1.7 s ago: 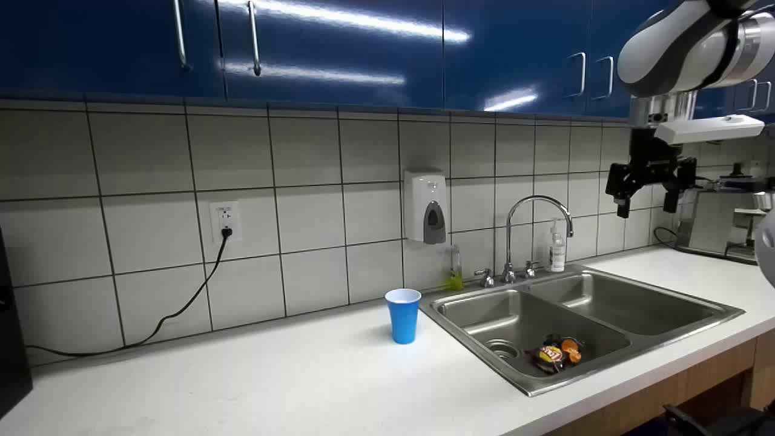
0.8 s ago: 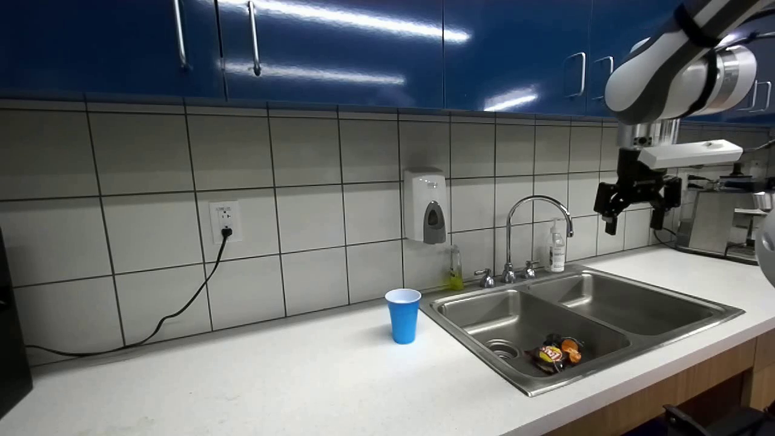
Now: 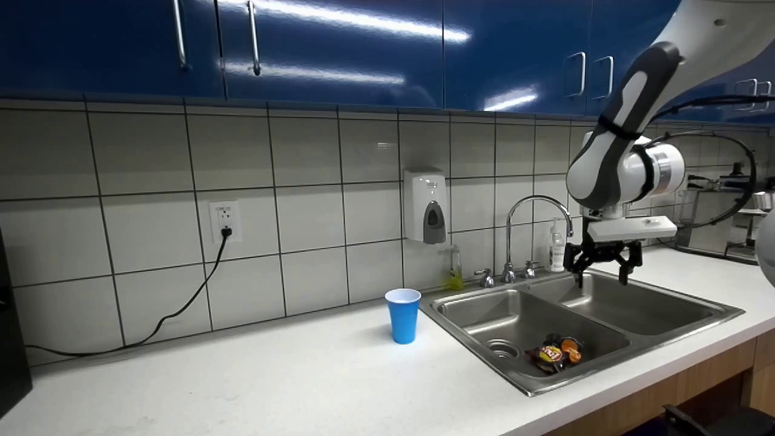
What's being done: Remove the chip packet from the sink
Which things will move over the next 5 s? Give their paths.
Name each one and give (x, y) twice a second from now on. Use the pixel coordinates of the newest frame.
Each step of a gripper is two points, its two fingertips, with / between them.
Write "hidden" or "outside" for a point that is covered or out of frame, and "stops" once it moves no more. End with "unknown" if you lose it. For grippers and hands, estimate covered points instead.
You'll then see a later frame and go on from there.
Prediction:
gripper: (620, 282)/(581, 286) (607, 302)/(571, 306) (592, 314)/(558, 318) (589, 317)/(554, 321) (589, 319)/(555, 323) (589, 327)/(554, 331) (575, 335)/(543, 340) (571, 341)/(539, 345) (572, 344)/(541, 348) (565, 348)/(546, 351) (555, 348)/(553, 349)

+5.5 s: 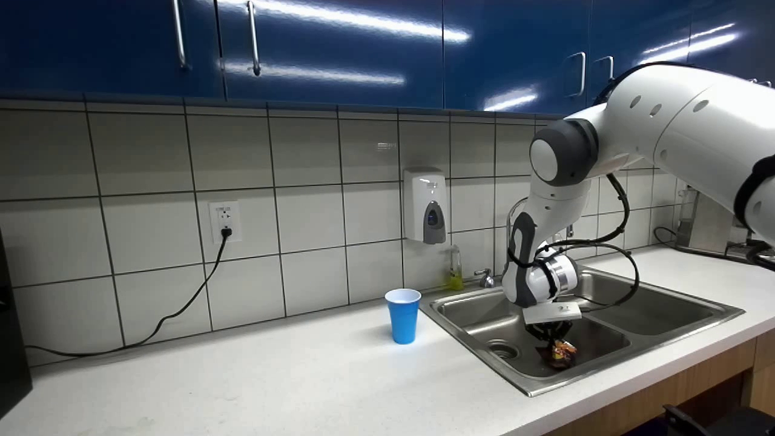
dark chip packet: (557, 352) (552, 340) (548, 327) (543, 318) (539, 320) (536, 322) (529, 326) (517, 333) (506, 334) (501, 336) (493, 344)
gripper: (554, 349)/(553, 349) (550, 339)/(549, 339) (543, 321)/(542, 321) (542, 314)/(541, 314) (542, 307)/(541, 307) (535, 310)/(535, 311) (524, 321)/(524, 322) (509, 329)/(509, 329) (495, 329)/(495, 330) (495, 329)/(495, 330) (488, 340)/(488, 341)

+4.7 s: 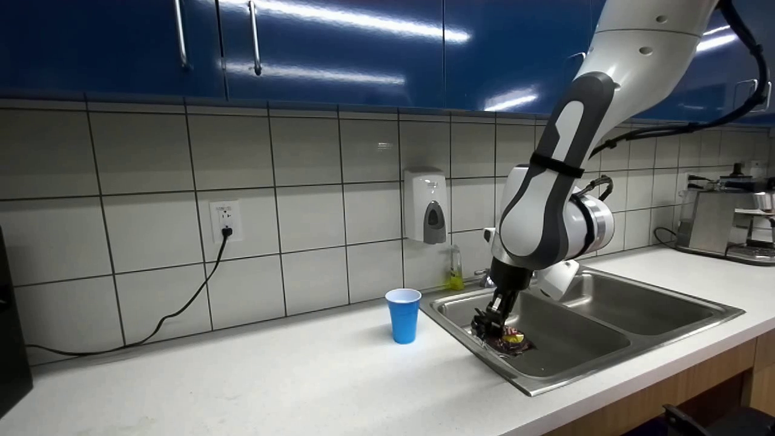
dark chip packet: (501, 337) (488, 348) (466, 357) (464, 362) (461, 367) stops
gripper: (495, 331)/(495, 332) (481, 344)/(481, 345) (460, 354)/(460, 354) (455, 367)/(455, 368) (452, 365)/(449, 376) (455, 351)/(445, 377) (458, 338)/(447, 363) (481, 337)/(462, 358) (500, 334)/(475, 352) (523, 341)/(497, 358) (525, 339)/(500, 355)

